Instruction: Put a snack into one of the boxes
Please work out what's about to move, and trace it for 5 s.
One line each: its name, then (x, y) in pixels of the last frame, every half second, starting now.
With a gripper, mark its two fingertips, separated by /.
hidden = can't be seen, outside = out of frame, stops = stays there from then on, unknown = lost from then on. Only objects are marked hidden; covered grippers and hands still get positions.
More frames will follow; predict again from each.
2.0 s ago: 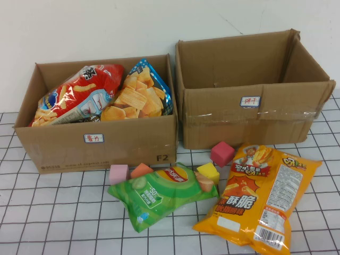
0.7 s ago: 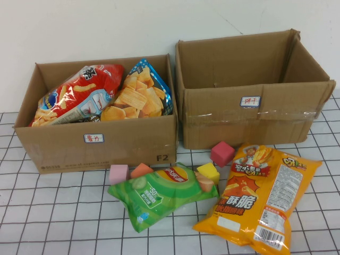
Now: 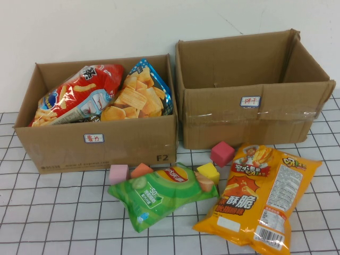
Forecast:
green chip bag: (161, 194) (161, 194) (161, 194) (161, 194) (161, 194) (161, 194) (160, 192) (158, 180) (156, 156) (136, 89) (110, 11)
robot's left gripper: outside outside outside (68, 237)/(68, 237) (132, 206)/(159, 204) (120, 202)/(150, 217) (129, 201)/(155, 221) (131, 204)/(135, 207) (125, 183)/(127, 184) (110, 120)/(112, 121) (62, 30)/(64, 31)

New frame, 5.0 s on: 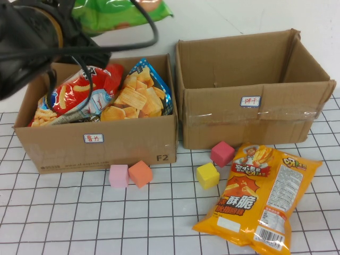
green chip bag: (110, 11) (90, 58) (88, 64) (84, 65) stops
orange snack bag: (260, 197) (260, 197) (260, 197) (260, 197) (260, 197) (260, 197) (254, 195) (248, 189) (245, 164) (242, 139) (220, 81)
red snack bag: (79, 98) (81, 103) stops
robot's left gripper: (62, 30)/(64, 31) (67, 78)/(69, 78) (48, 81)/(76, 96) (38, 49)/(57, 53) (53, 62)/(53, 62) (28, 137)/(28, 137) (22, 144)/(22, 144) (27, 162)/(27, 162) (25, 155)/(25, 155) (21, 144)/(21, 144) (20, 142)/(20, 142)
robot's right gripper: outside outside outside outside (338, 221)/outside (287, 214)/(307, 218) (263, 233)/(280, 237) (255, 227)/(259, 229) (245, 219)/(247, 220) (253, 205)/(254, 204) (233, 119)/(234, 118)

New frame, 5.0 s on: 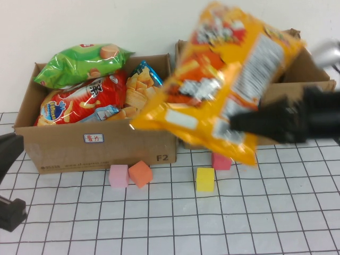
green chip bag: (83, 65) (82, 66) (79, 67) (78, 68) (76, 68) (75, 71) (76, 72) (79, 73) stops
orange snack bag: (220, 81) (154, 47) (141, 59) (135, 56) (126, 32) (112, 55) (119, 63) (128, 68) stops
red snack bag: (83, 105) (83, 105) (83, 106) (83, 106) (82, 105) (82, 109) (84, 110) stops
taped cardboard box: (251, 89) (251, 89) (251, 90) (252, 90) (251, 89) (251, 89) (263, 89) (273, 89) stops
robot's left gripper: (20, 142)/(20, 142) (23, 153)/(23, 153) (24, 158)/(24, 158) (25, 164)/(25, 164) (25, 164)/(26, 164) (26, 166)/(26, 166) (28, 170)/(28, 170) (27, 165)/(27, 165) (27, 163)/(27, 163) stops
robot's right gripper: (233, 119)/(234, 118) (159, 71)/(160, 71) (136, 90)/(147, 91) (136, 96)/(150, 102) (134, 61)/(136, 62) (110, 87)/(112, 87) (129, 91)/(146, 98) (136, 85)/(153, 93) (134, 87)/(149, 95) (145, 101)/(160, 106) (156, 75)/(165, 75)

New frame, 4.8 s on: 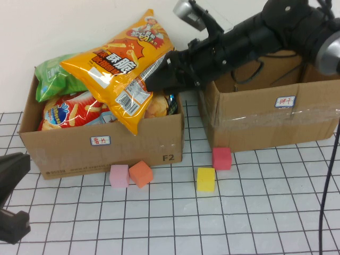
robot's left gripper: (27, 162)/(27, 162) (26, 162)/(27, 162) (12, 153)/(12, 153) outside outside outside outside outside outside stops
robot's right gripper: (147, 85)/(161, 89) (206, 62)/(207, 62) (332, 28)/(332, 28) outside outside outside outside outside outside outside outside

